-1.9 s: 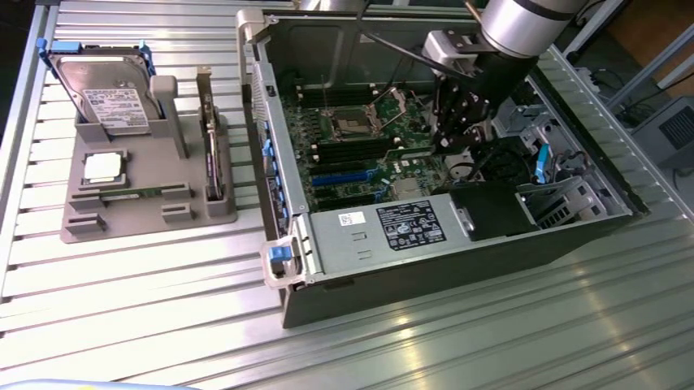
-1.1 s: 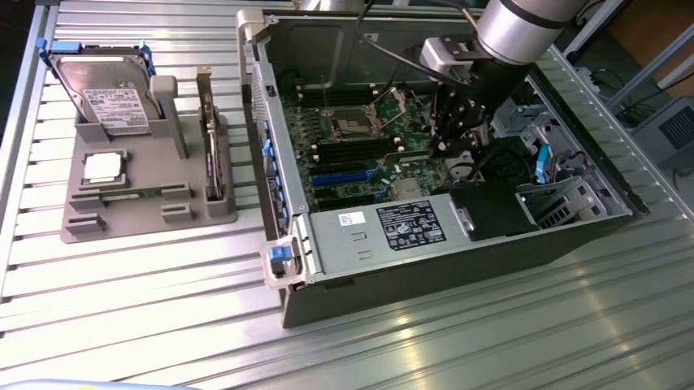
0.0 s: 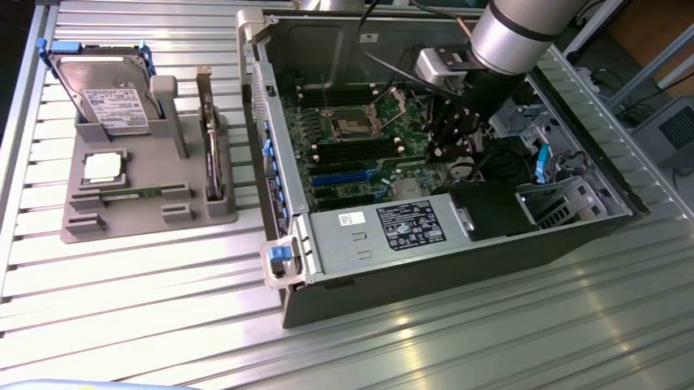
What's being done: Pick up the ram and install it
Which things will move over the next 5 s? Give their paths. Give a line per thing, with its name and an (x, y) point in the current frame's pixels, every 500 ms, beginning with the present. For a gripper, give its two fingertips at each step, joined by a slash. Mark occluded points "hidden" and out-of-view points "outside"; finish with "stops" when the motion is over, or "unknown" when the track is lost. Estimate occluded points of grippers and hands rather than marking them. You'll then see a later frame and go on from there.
green RAM stick: (415, 161) (414, 164) (412, 167) (410, 170) (409, 171) (408, 174) (408, 174) (410, 172) (411, 170) (410, 170) (404, 169)
gripper: (422, 234)/(422, 236) (421, 237)/(421, 239) (420, 240)/(420, 242) (419, 243)/(419, 244) (418, 246)/(418, 247) (417, 248)/(417, 249) (417, 249)/(417, 251) (416, 250)/(417, 252) (419, 242)/(419, 244) (417, 242)/(418, 244) (412, 242)/(413, 243)

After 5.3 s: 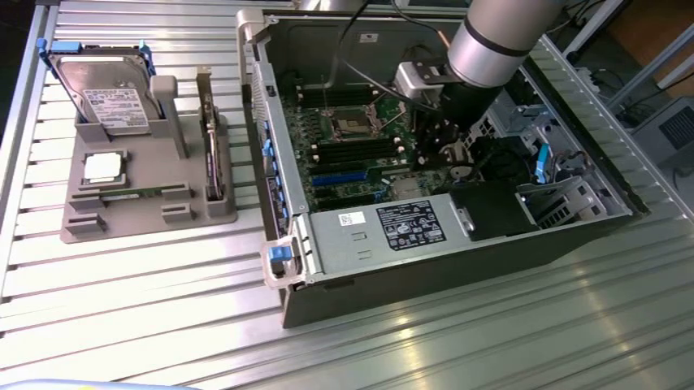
green RAM stick: (401, 168) (392, 163) (382, 159) (373, 154) (363, 149) (360, 149) stops
gripper: (408, 241)/(408, 243) (398, 238)/(399, 240) (396, 229)/(396, 231) (383, 222)/(383, 223) (372, 215)/(372, 216) (367, 215)/(367, 216) stops

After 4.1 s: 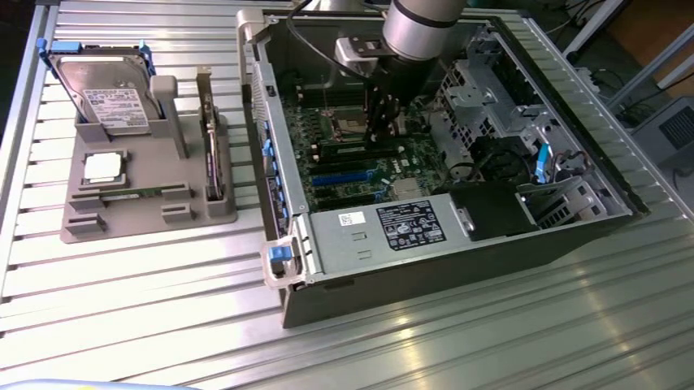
gripper: (366, 215)/(366, 216) (365, 215)/(366, 217) (365, 216)/(365, 218) (369, 216)/(369, 218) (369, 216)/(370, 218) (369, 217)/(370, 218) (369, 217)/(370, 219) (369, 215)/(370, 220) (371, 207)/(371, 207) (398, 208)/(398, 208) (411, 208)/(411, 209)

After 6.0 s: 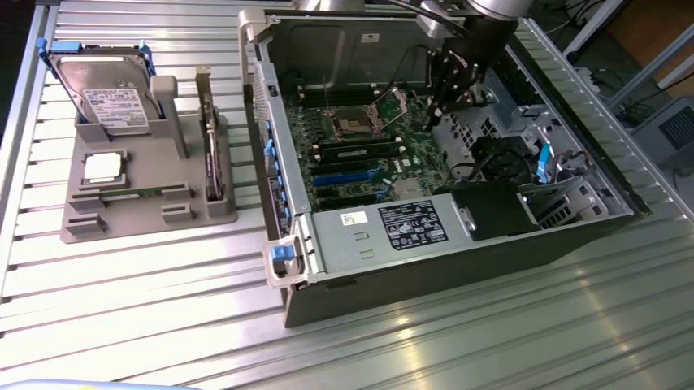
gripper: (433, 199)/(433, 200) (426, 197)/(426, 198) (409, 201)/(409, 202) (403, 209)/(403, 209) (400, 212)/(400, 212) (399, 215)/(399, 215) (398, 215)/(398, 216) (392, 210)/(392, 210) (364, 209)/(364, 210) (343, 209)/(343, 209) (328, 210)/(328, 210)

